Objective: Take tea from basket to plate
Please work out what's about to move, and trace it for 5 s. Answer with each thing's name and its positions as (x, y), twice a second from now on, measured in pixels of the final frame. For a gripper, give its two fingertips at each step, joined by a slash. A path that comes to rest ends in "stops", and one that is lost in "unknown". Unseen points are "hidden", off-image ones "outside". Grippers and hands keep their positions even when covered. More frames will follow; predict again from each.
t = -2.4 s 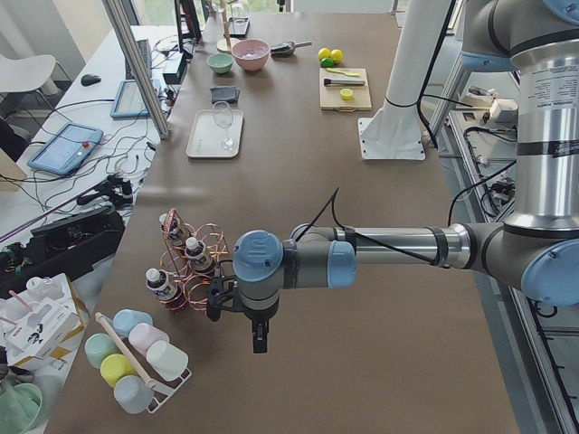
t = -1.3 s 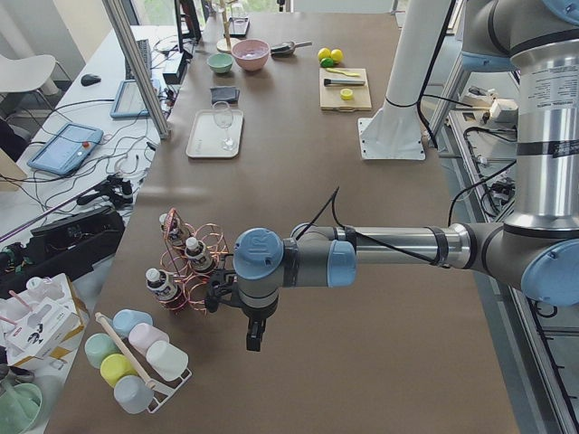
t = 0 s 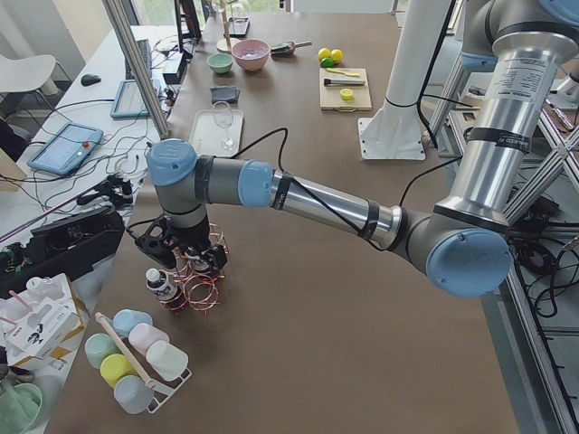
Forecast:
copper wire basket: (193, 267) (193, 267) (193, 267) (193, 267) (193, 267) (193, 267) (193, 267) (193, 267) (192, 266) (192, 265) (208, 231)
tea bottle with white cap: (176, 233) (176, 233) (176, 233) (176, 233) (176, 233) (176, 233) (176, 233) (176, 233) (176, 233) (175, 233) (193, 203)
tea bottle with white cap: (166, 288) (166, 288) (166, 288) (166, 288) (166, 288) (166, 288) (166, 288) (166, 288) (165, 288) (164, 288) (183, 252)
tea bottle with white cap: (202, 259) (202, 259) (202, 259) (202, 259) (202, 259) (202, 259) (202, 259) (202, 259) (201, 258) (199, 258) (217, 224)
robot's left gripper: (214, 271)/(186, 253) (192, 253)/(162, 237) (181, 255)/(150, 240) (174, 259)/(143, 244) (172, 246)/(138, 239) (173, 241)/(138, 239) (176, 236)/(142, 235) (172, 233)/(150, 233) (172, 227)/(152, 227) (168, 225)/(160, 225) (177, 201)/(169, 201)

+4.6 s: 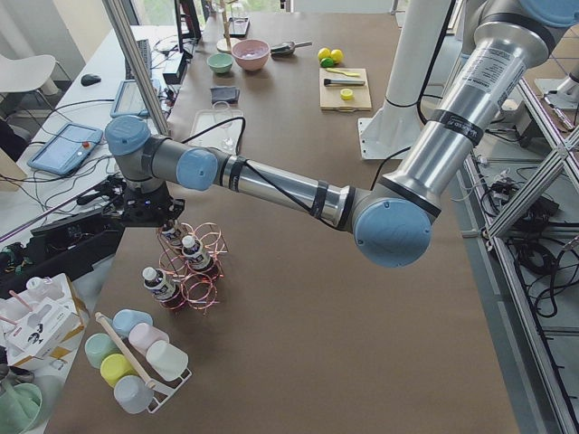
copper wire basket: (192, 265) (210, 226) (229, 187) (247, 156) (263, 142) (280, 128) (293, 124) (295, 130) (288, 124) (289, 122) (293, 123)
tea bottle with white cap: (175, 233) (195, 199) (216, 165) (235, 137) (252, 122) (270, 108) (282, 104) (283, 112) (276, 108) (278, 107) (284, 107)
tea bottle with white cap: (164, 288) (186, 247) (208, 206) (229, 173) (247, 158) (265, 143) (278, 137) (281, 144) (275, 138) stops
tea bottle with white cap: (199, 258) (220, 220) (240, 181) (259, 151) (275, 137) (291, 124) (303, 119) (305, 125) (297, 119) (298, 117) (303, 119)
robot's left gripper: (169, 225)/(160, 224) (180, 194)/(172, 193) (213, 136)/(206, 135) (241, 96)/(234, 96) (262, 78)/(255, 78) (278, 73)/(272, 73) (293, 82)/(287, 82) (293, 84)/(287, 84) (285, 80)/(279, 81) (284, 77)/(279, 78) (291, 80)/(285, 81)

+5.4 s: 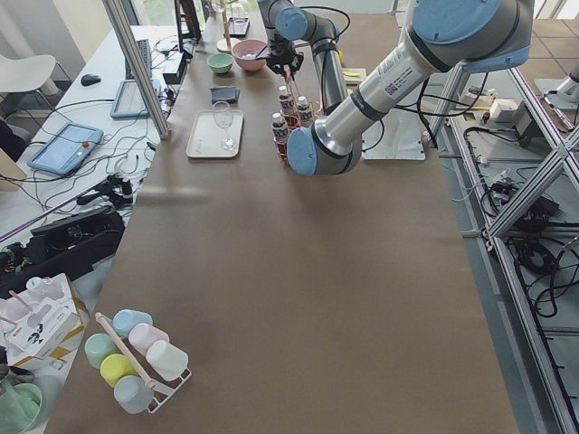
robot's right gripper: (283, 9)/(281, 2) (280, 12)/(275, 5) (276, 17)/(268, 11) (277, 29)/(266, 25) (283, 39)/(270, 36) (289, 49)/(274, 46) (290, 69)/(274, 65) (292, 83)/(276, 78) (294, 90)/(278, 84) stops

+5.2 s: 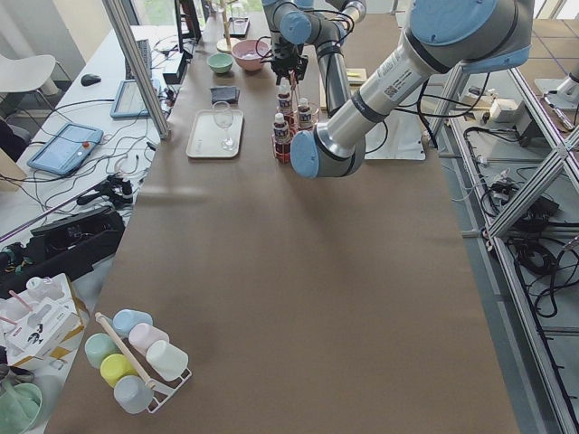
tea bottle with white cap: (285, 108) (285, 108) (285, 107) (286, 107) (286, 107) (286, 102) (286, 97) (286, 94) (284, 89) (281, 82) (269, 71)
robot's right gripper: (292, 93)/(278, 88) (289, 95)/(277, 91) (288, 96)/(278, 92) (286, 95)/(280, 93) (287, 94)/(281, 92) (288, 91)/(282, 90) (287, 85)/(281, 83) (286, 81)/(280, 79) (287, 77)/(281, 76) (282, 64)/(276, 62) (271, 45)/(265, 44)

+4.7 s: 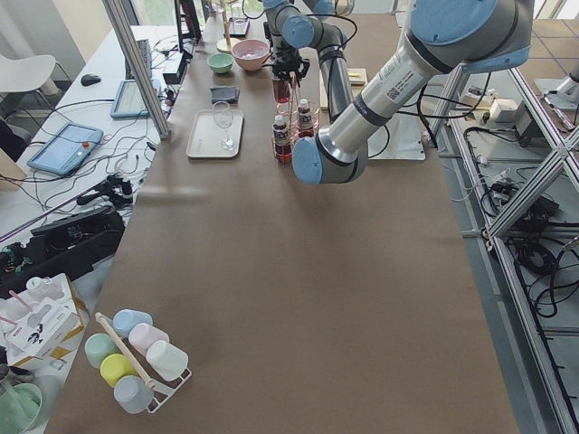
copper wire basket: (296, 124) (296, 124) (294, 126) (291, 130) (287, 135) (282, 146) (276, 181) (270, 210) (263, 226) (253, 236) (241, 238)
tea bottle with white cap: (280, 80) (262, 66) (243, 59) (224, 65) (208, 72) (205, 85) (206, 93) (206, 98) hidden hidden hidden
tea bottle with white cap: (281, 138) (281, 138) (280, 140) (275, 145) (271, 151) (267, 165) (256, 198) (246, 227) (240, 244) (231, 255) (218, 259)
tea bottle with white cap: (305, 121) (305, 121) (304, 123) (300, 127) (297, 132) (293, 143) (287, 178) (282, 206) (277, 223) (268, 234) (255, 238)
robot's left gripper: (298, 87)/(293, 88) (299, 87)/(293, 88) (298, 88)/(293, 88) (294, 90)/(288, 91) (289, 95)/(283, 96) (280, 108)/(274, 109) (272, 134)/(265, 135) (267, 179)/(260, 179) (263, 208)/(256, 208) (247, 215)/(240, 215) (233, 219)/(226, 219)
robot's right gripper: (279, 57)/(272, 55) (264, 39)/(258, 38) (237, 33)/(233, 32) (215, 40)/(211, 38) (199, 49)/(197, 46) (197, 69)/(196, 65) (200, 80)/(199, 76) (201, 84)/(200, 80) (203, 90)/(202, 85) (206, 90)/(204, 86) (208, 90)/(207, 86)

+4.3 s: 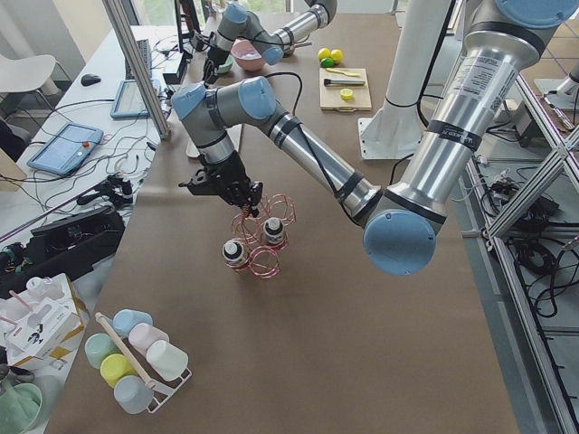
copper wire basket: (259, 235) (246, 237) (233, 239) (226, 248) (220, 257) (217, 264) (214, 270) (212, 275) (210, 279) stops
tea bottle with white cap: (236, 254) (223, 257) (210, 261) (200, 269) (192, 277) (186, 282) (182, 288) (181, 293) stops
tea bottle with white cap: (274, 232) (261, 237) (247, 241) (238, 250) (231, 258) (227, 263) (225, 268) (224, 275) (223, 280) stops
robot's left gripper: (256, 216)/(249, 215) (237, 214)/(231, 213) (227, 229)/(220, 228) (216, 231)/(210, 231) (210, 225)/(204, 225) (207, 226)/(201, 226) (202, 229)/(196, 228) (201, 236)/(194, 236) (208, 235)/(185, 235) (208, 224)/(179, 225) (231, 189)/(200, 188)
robot's right gripper: (205, 90)/(203, 85) (207, 90)/(206, 86) (209, 90)/(207, 86) (209, 90)/(207, 86) (209, 91)/(207, 84) (211, 86)/(207, 75) (218, 63)/(214, 54) (237, 54)/(232, 47) (257, 41)/(251, 34) (268, 30)/(263, 23) (278, 22)/(276, 13)

